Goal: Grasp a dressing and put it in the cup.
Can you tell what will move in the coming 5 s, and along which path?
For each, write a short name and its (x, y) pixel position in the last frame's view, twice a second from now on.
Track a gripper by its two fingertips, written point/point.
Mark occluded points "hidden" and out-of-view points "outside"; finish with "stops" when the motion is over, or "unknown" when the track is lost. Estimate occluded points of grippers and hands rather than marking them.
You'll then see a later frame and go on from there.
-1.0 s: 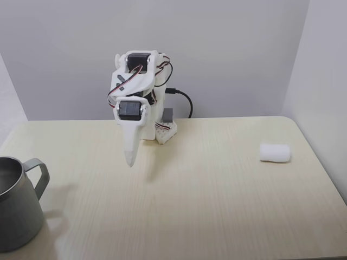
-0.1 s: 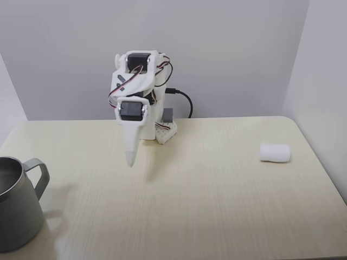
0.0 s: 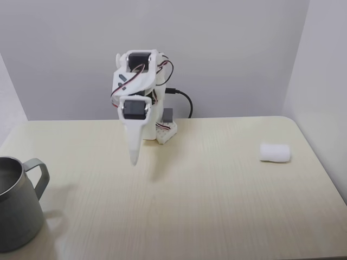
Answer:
white dressing roll: (275, 153) (275, 153) (275, 153) (275, 153) (274, 154) (271, 149) (248, 121) (119, 102) hidden hidden hidden
white robot gripper: (134, 162)/(134, 165) (175, 137)/(180, 138) (236, 124)/(251, 123) (264, 141)/(283, 145) (264, 152)/(283, 160) (263, 149)/(277, 157) (244, 123)/(257, 129) (121, 106)/(117, 112) outside outside outside

